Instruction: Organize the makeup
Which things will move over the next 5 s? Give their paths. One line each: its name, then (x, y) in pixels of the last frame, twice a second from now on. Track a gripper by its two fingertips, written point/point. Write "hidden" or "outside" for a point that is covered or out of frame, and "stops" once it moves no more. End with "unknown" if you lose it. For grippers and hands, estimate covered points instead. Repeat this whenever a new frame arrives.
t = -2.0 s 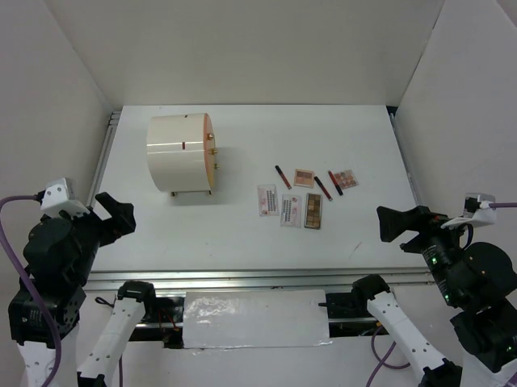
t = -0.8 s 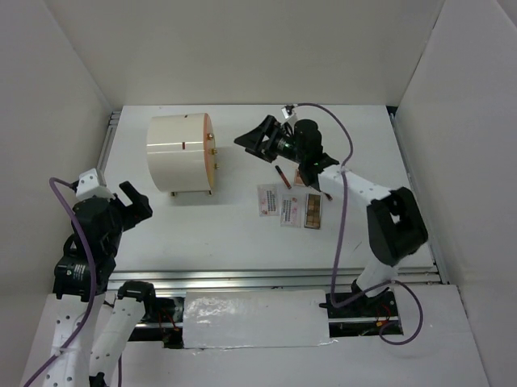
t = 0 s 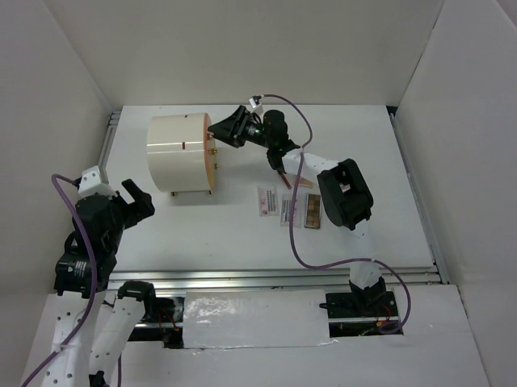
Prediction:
salmon pink drawer: (205, 141) (204, 141) (207, 141) (214, 140) (219, 140) stops
red lip gloss with black cap: (283, 177) (283, 177) (283, 177) (283, 177) (283, 177) (283, 177) (283, 177) (283, 177) (285, 177) (264, 122) (222, 116)
robot's right gripper: (208, 129)/(213, 135) (209, 134)/(211, 136) (213, 134)/(215, 136) (229, 132)/(230, 134) (247, 130)/(250, 140) (268, 140)/(282, 142) (281, 173)/(294, 174) (282, 181)/(292, 180) (287, 183)/(289, 182) (260, 129)/(262, 130) (214, 121)/(217, 122)

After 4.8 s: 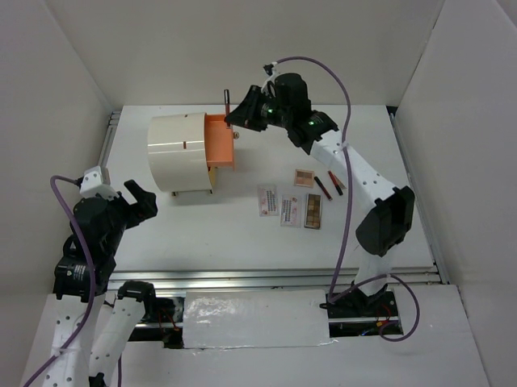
red lip gloss with black cap: (227, 109) (210, 133) hidden (205, 139) (215, 143) (226, 146) (230, 147) stops
dark red lip gloss with black cap: (323, 188) (323, 188) (323, 188) (323, 188) (323, 188) (323, 188) (323, 188) (321, 186) (294, 161) (247, 122) (216, 113)
robot's right gripper: (226, 119)/(228, 120) (210, 126)/(218, 129) (297, 124)/(310, 126) (319, 185)/(333, 188) (319, 186)/(331, 188) (320, 186)/(330, 188) (318, 183)/(327, 184) (321, 188)/(325, 188) (321, 185)/(324, 185) (241, 119)/(242, 119) (211, 115)/(213, 116)

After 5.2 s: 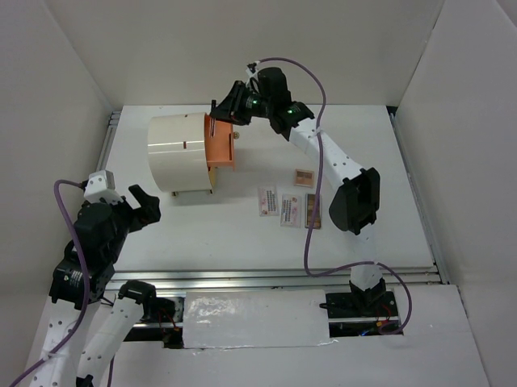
red lip gloss with black cap: (230, 147) (230, 147) (230, 147) (230, 147) (230, 147) (230, 147) (230, 147) (230, 147) (230, 147) (227, 147) (218, 147)
dark red lip gloss with black cap: (212, 119) (211, 149) hidden (212, 149) (227, 148) (227, 148) (227, 148) (227, 148) (227, 148) (224, 148) (216, 148)
red lip gloss with black cap: hidden (335, 183) (335, 183) (335, 183) (330, 182) (318, 173) (240, 123) (214, 119) (208, 141) stops
robot's left gripper: (128, 206)/(157, 197) (128, 206)/(157, 197) (132, 205)/(161, 198) (134, 205)/(163, 199) (133, 205)/(162, 199) (133, 205)/(162, 199) (132, 206)/(161, 199) (129, 207)/(158, 199) (130, 207)/(159, 199) (123, 206)/(151, 191) (120, 187)/(145, 167)
robot's right gripper: (210, 115)/(214, 117) (249, 105)/(261, 111) (331, 173)/(344, 176) (331, 179)/(343, 181) (330, 186)/(339, 188) (322, 181)/(325, 182) (232, 126)/(234, 127) (207, 122)/(209, 123) (211, 114)/(222, 118) (252, 145)/(254, 146) (236, 134)/(238, 135)

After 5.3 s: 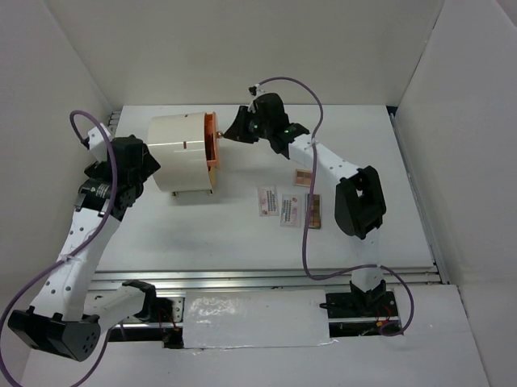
cream round makeup organizer: (182, 153) (180, 153) (179, 152) (179, 152) (179, 152) (179, 152) (189, 152) (193, 153) (198, 156) (208, 159) (204, 159)
salmon pink drawer: (210, 140) (205, 140) (204, 139) (204, 139) (204, 139) (204, 139) (212, 139) (217, 140) (222, 143) (232, 145) (228, 145)
yellow drawer: (208, 156) (207, 156) (206, 156) (206, 156) (206, 156) (206, 156) (217, 153) (222, 154) (226, 157) (237, 159) (232, 159)
robot's left gripper: (120, 180)/(146, 161) (116, 177)/(145, 161) (122, 190)/(151, 177) (126, 188)/(156, 177) (129, 188)/(158, 177) (130, 188)/(159, 177) (131, 188)/(160, 177) (131, 187)/(160, 177) (131, 187)/(160, 177) (134, 186)/(163, 176) (175, 142)/(202, 136)
robot's right gripper: (224, 136)/(227, 136) (211, 143)/(214, 144) (214, 151)/(219, 152) (212, 144)/(218, 147) (213, 148)/(218, 151) (212, 148)/(215, 151) (221, 147)/(223, 149) (231, 147)/(232, 148) (229, 156)/(231, 158) (242, 153)/(244, 155) (237, 154)/(238, 156)

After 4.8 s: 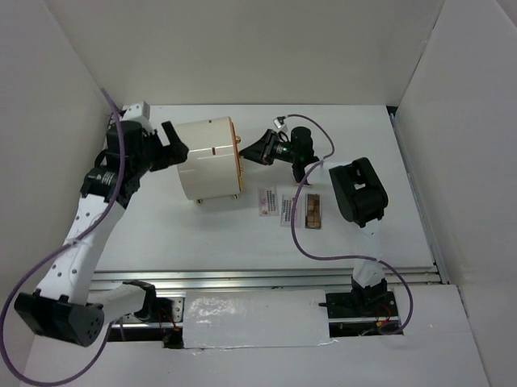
cream round makeup organizer: (209, 159) (196, 159) (195, 159) (195, 159) (194, 158) (196, 156) stops
salmon pink drawer: (233, 145) (221, 146) (221, 146) (220, 146) (219, 145) (220, 144) (222, 143) stops
yellow drawer: (237, 159) (224, 160) (224, 160) (223, 160) (223, 159) (227, 157) (232, 156) (236, 155) stops
robot's left gripper: (160, 155)/(187, 149) (186, 135)/(212, 132) (198, 139)/(225, 137) (198, 149)/(225, 144) (197, 149)/(225, 144) (199, 147)/(226, 141) (202, 146)/(229, 140) (203, 146)/(229, 138) (204, 146)/(231, 139) (191, 157)/(220, 152) (152, 188)/(184, 184)
robot's right gripper: (240, 154)/(241, 155) (228, 155)/(230, 157) (227, 155)/(229, 157) (227, 155)/(229, 157) (227, 155)/(229, 157) (240, 154)/(241, 156) (247, 153)/(248, 155) (255, 152)/(258, 155) (273, 150)/(282, 160) (277, 166)/(300, 172) (276, 198)/(301, 202)

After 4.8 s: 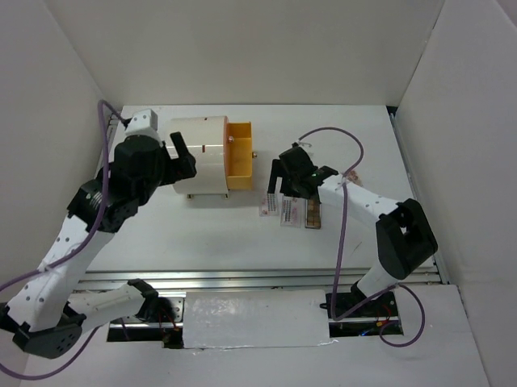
clear false eyelash box: (291, 210) (291, 210) (291, 210) (290, 210) (289, 210) (288, 209) (293, 206) (271, 161) (248, 143) (242, 141) (254, 138)
robot's left gripper: (162, 164)/(194, 158) (155, 203)/(185, 202) stops
robot's right gripper: (273, 188)/(298, 192) (282, 210)/(307, 214) (284, 214)/(305, 215) (282, 216)/(304, 217) (280, 217)/(303, 218) (279, 218)/(301, 219) (285, 215)/(303, 217) (266, 174)/(285, 175) (233, 147)/(252, 148) (233, 152)/(251, 154) (249, 152)/(268, 154)

